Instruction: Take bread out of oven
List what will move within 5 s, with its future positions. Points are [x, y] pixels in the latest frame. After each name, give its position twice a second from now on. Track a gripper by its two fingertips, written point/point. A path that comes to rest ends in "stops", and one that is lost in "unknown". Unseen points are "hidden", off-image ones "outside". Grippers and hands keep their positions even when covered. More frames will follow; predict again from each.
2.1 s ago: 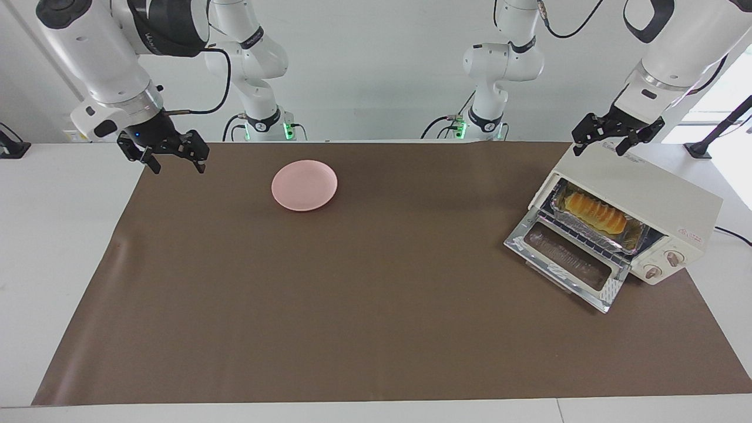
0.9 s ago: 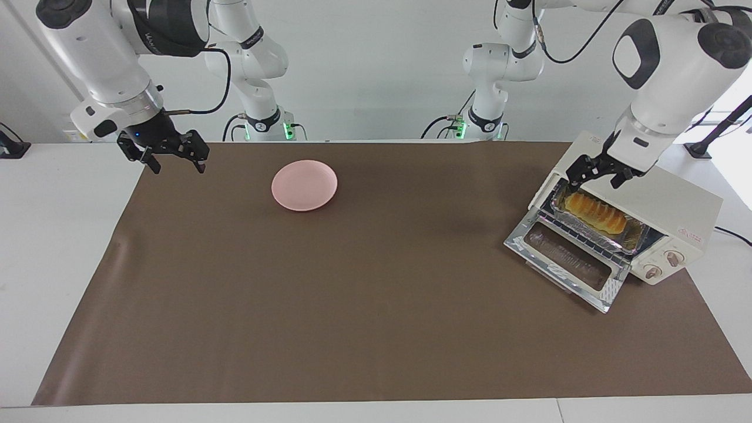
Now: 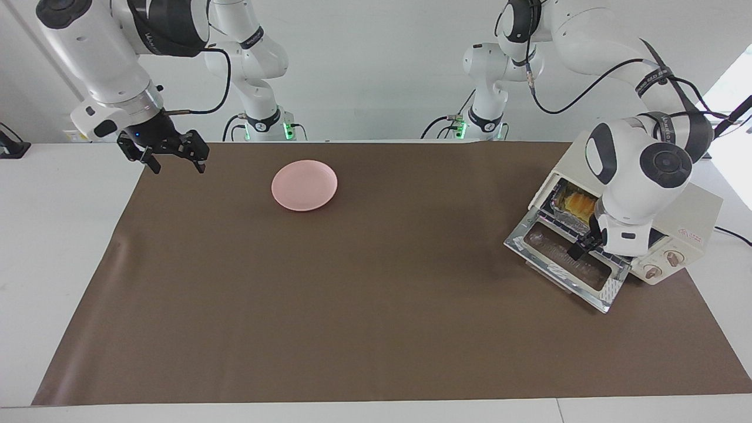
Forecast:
yellow ridged bread: [595, 213] [595, 213] [595, 213] [595, 213] [591, 218] [567, 234] [505, 242] [471, 247] [429, 246] [398, 233] [395, 237]
foil tray: [595, 216] [595, 216] [595, 216] [595, 216] [591, 221] [569, 236] [505, 241] [472, 246] [430, 244] [397, 232] [390, 235]
robot's left gripper: [578, 256]/[606, 236] [571, 249]/[597, 228] [568, 245]/[594, 225] [567, 246]/[588, 229] [572, 241]/[576, 238] [541, 249]/[542, 249] [473, 245]/[473, 245] [442, 247]/[443, 246] [400, 243]/[400, 243] [370, 230]/[370, 230] [361, 236]/[380, 236]

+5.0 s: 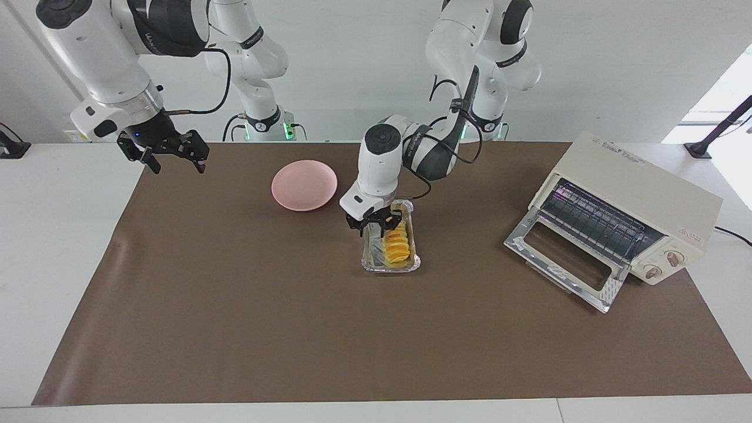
yellow ridged bread: [395, 237] [395, 237] [395, 237] [395, 237] [395, 237] [395, 237] [394, 238] [375, 248] [307, 264] stops
foil tray: [390, 235] [390, 235] [390, 235] [390, 235] [390, 235] [390, 235] [389, 236] [369, 247] [299, 263] [293, 258] [293, 258]
robot's left gripper: [361, 236]/[380, 236] [420, 237]/[454, 231] [537, 212]/[570, 203] [570, 169]/[604, 162] [560, 160]/[595, 154] [561, 154]/[595, 149] stops
robot's right gripper: [159, 170]/[201, 170] [160, 170]/[201, 170] [188, 168]/[231, 165] [288, 196]/[327, 193] [355, 233]/[388, 234] [352, 235]/[380, 239] [360, 236]/[370, 237] [350, 243]/[350, 243] [272, 261]/[273, 261] [272, 258]/[274, 258] [253, 252]/[282, 250]

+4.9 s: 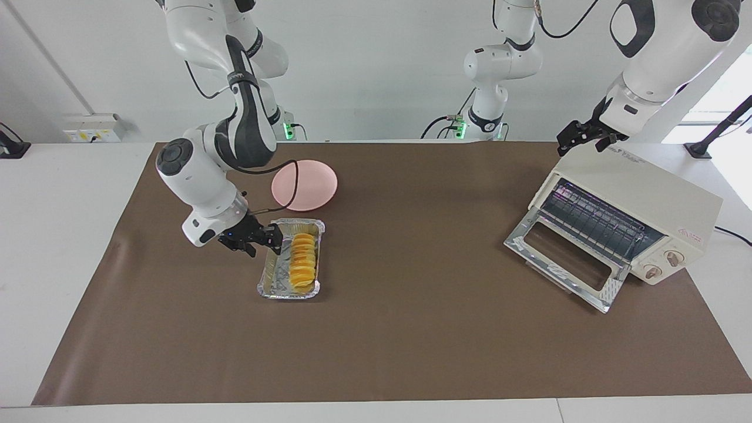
yellow ridged bread: [302, 261] [302, 261] [302, 261] [302, 260] [298, 249] [292, 203] [299, 178] [302, 180] stops
robot's right gripper: [257, 254]/[278, 253] [283, 255]/[316, 254] [280, 261]/[310, 261] [287, 261]/[309, 261] [294, 253]/[298, 253] [288, 199]/[291, 199] [297, 174]/[299, 174] [299, 179]/[302, 179] [301, 181]/[313, 181] [273, 168]/[305, 169] [216, 157]/[255, 155]

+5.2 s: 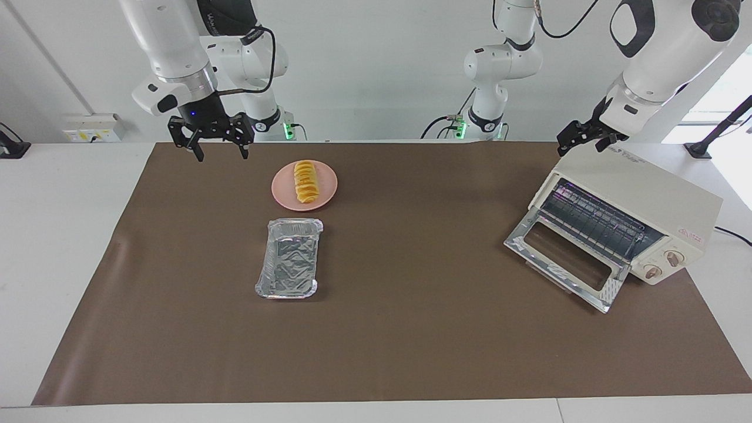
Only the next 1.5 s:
robot's right gripper: [203, 159]/[244, 157] [184, 165]/[227, 164] [182, 161]/[224, 161] [178, 162]/[220, 160]

